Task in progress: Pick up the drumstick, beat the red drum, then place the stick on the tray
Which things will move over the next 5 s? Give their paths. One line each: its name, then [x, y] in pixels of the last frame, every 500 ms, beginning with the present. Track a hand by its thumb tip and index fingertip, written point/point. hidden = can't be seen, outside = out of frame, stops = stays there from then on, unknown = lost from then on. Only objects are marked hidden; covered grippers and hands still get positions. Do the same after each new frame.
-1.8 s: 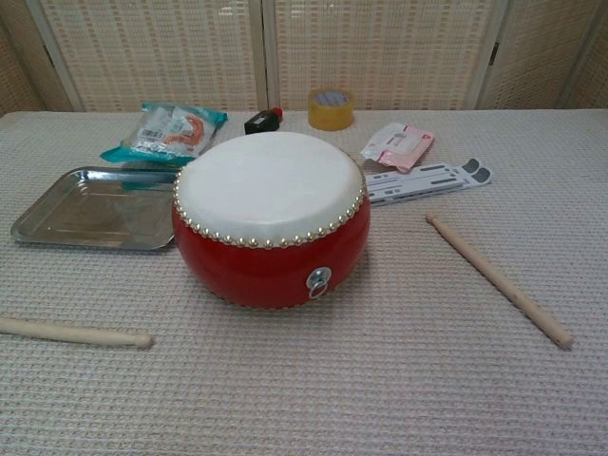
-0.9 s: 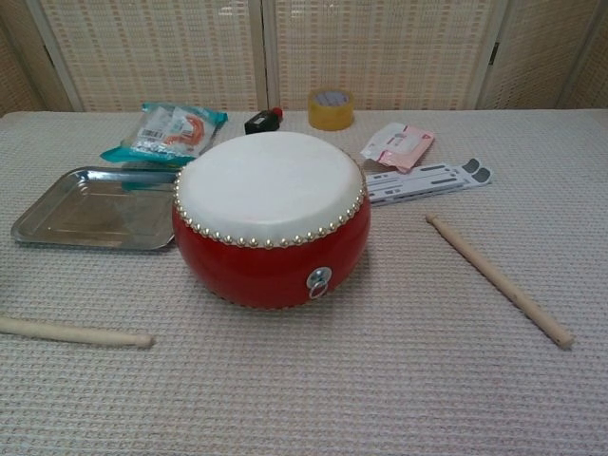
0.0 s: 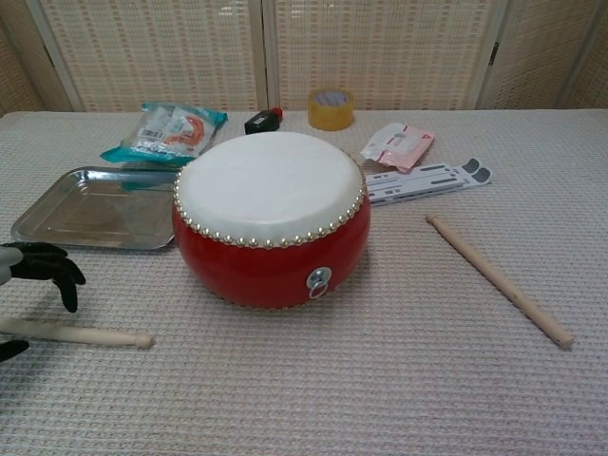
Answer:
wooden drumstick: [65, 333] [65, 333] [67, 333] [67, 333] [67, 333] [78, 326] [75, 287] [50, 243] [42, 239] [40, 268] [44, 289]
left robot hand: [27, 345]/[72, 310] [65, 351]/[98, 321] [83, 351]/[103, 326] [92, 349]/[102, 329] [86, 347]/[101, 329] [83, 339]/[100, 324] [78, 298]/[87, 280] [51, 238]/[57, 219] [37, 222]/[44, 203] [35, 225]/[41, 207] [56, 236]/[51, 219]

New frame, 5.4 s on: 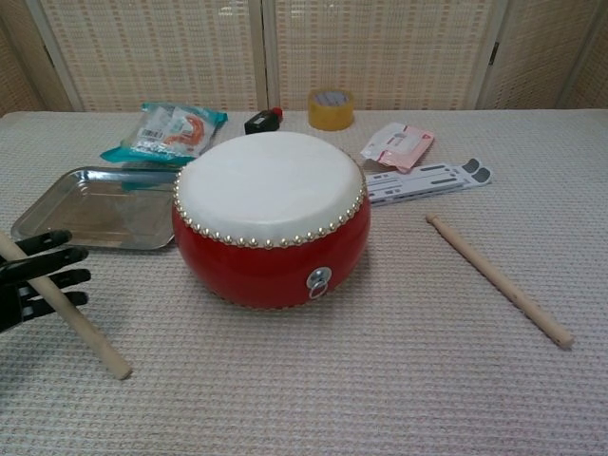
wooden drumstick: [55, 297] [56, 303] [48, 296] [40, 305] [37, 315] [31, 336] [27, 345] [26, 350] [44, 329] [62, 277] [54, 190]
left robot hand: [85, 253]/[68, 236] [86, 251]/[76, 250] [82, 242]/[71, 231] [82, 253]/[66, 235] [85, 275]/[75, 269] [99, 307]/[91, 305] [117, 340]/[107, 331] [132, 371]/[115, 348] [138, 376]/[115, 351] [132, 344]/[107, 326] [103, 243]/[84, 229]

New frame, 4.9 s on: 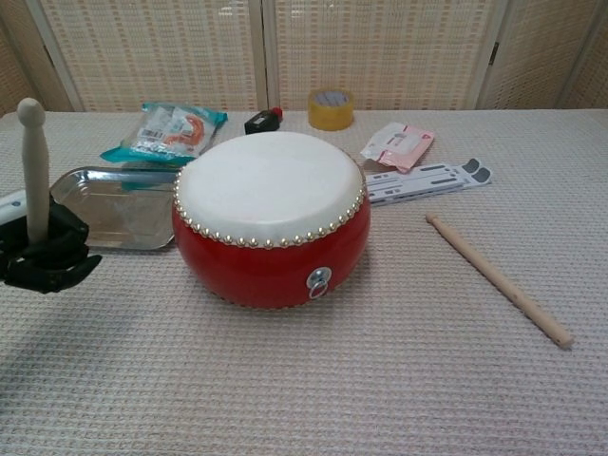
wooden drumstick: [37, 198] [120, 160] [157, 166] [166, 161] [173, 124] [177, 113] [176, 111] [174, 129] [172, 143] [178, 125] [173, 140]
left robot hand: [100, 257]/[78, 243] [116, 187]/[106, 171] [131, 182]/[125, 170] [137, 179]/[131, 164] [145, 154]/[139, 140] [149, 144]/[142, 129] [146, 139]/[141, 125] [141, 147]/[138, 135] [138, 154]/[136, 142] [144, 143]/[141, 131] [138, 156]/[137, 144]

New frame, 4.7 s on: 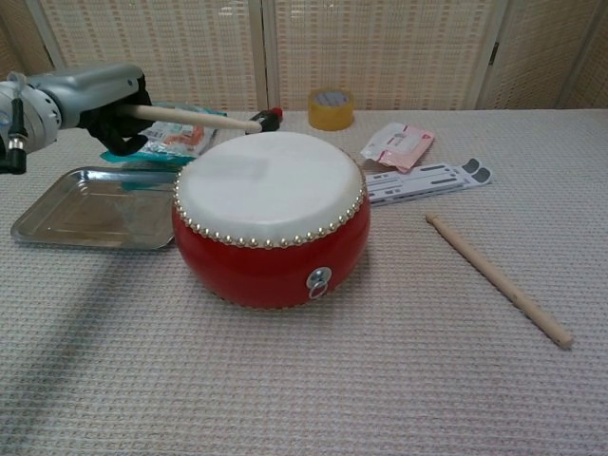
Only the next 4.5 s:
wooden drumstick: [181, 117] [168, 156] [133, 134] [120, 138] [138, 167] [147, 175] [149, 180] [144, 199] [131, 214] [128, 214]
left robot hand: [146, 139]/[143, 126] [133, 168]/[133, 156] [103, 154]/[99, 142] [88, 160]/[84, 147] [101, 181]/[101, 169] [116, 180]/[131, 177] [115, 191]/[145, 134] [113, 183]/[143, 120] [28, 144]/[51, 89] outside

